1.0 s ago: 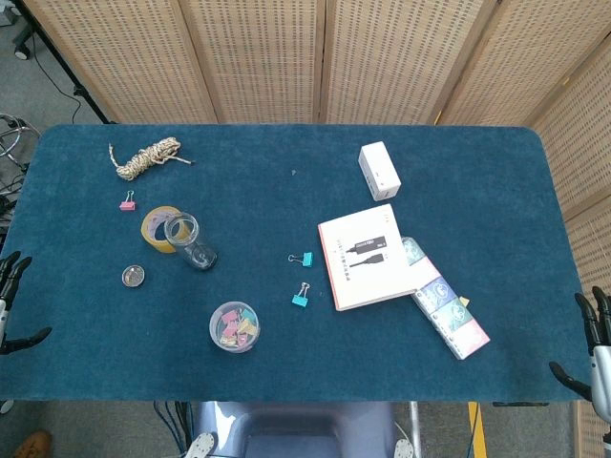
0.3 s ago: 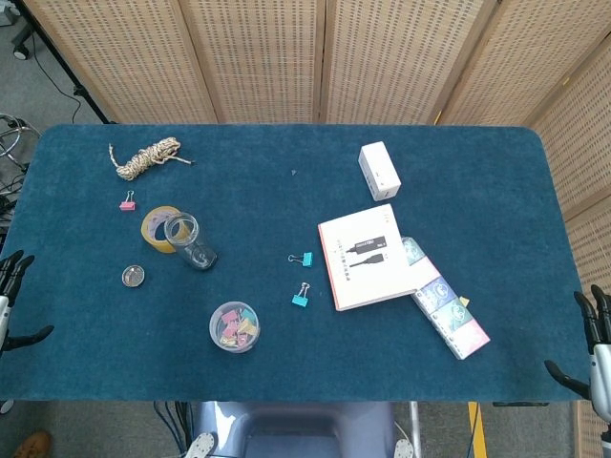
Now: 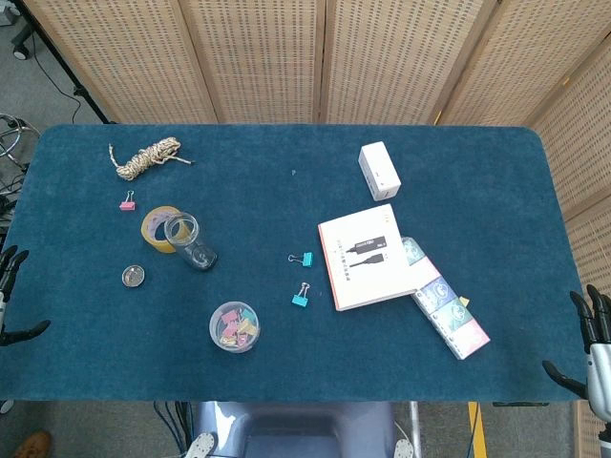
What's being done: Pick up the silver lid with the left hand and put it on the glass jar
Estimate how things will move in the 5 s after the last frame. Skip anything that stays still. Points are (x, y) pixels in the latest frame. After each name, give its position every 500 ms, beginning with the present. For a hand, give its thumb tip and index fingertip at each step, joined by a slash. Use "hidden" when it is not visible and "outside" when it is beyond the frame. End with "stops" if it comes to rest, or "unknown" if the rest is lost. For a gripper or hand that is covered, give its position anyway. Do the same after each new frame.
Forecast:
silver round lid: (133, 276) (133, 276) (133, 276) (133, 276) (133, 276) (132, 276) (130, 276) (130, 268) (146, 248) (170, 231) (180, 227)
left robot hand: (50, 322)/(28, 251) (73, 296)/(72, 254) (112, 271)/(114, 251) (122, 272)/(124, 259) (129, 275)/(131, 267) (128, 274)/(130, 269) (127, 272)/(128, 269) (126, 264)/(128, 261) (141, 244)/(144, 241) (164, 225)/(167, 222) (174, 221)/(177, 217)

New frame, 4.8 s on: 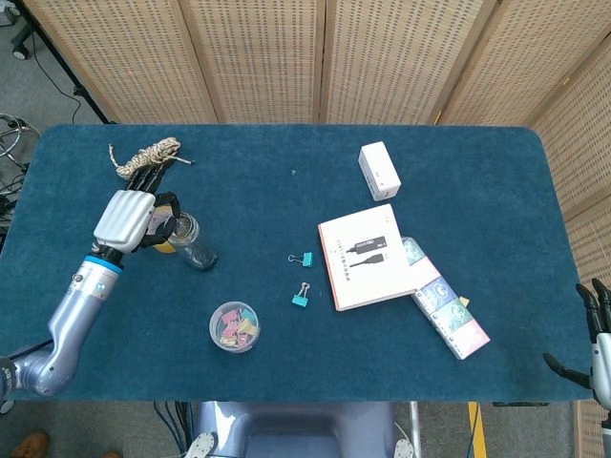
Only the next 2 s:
left robot hand: (174, 220)/(177, 217) (175, 222)/(177, 219) (170, 223)/(178, 206) (157, 231)/(165, 193) (118, 256)/(112, 180)

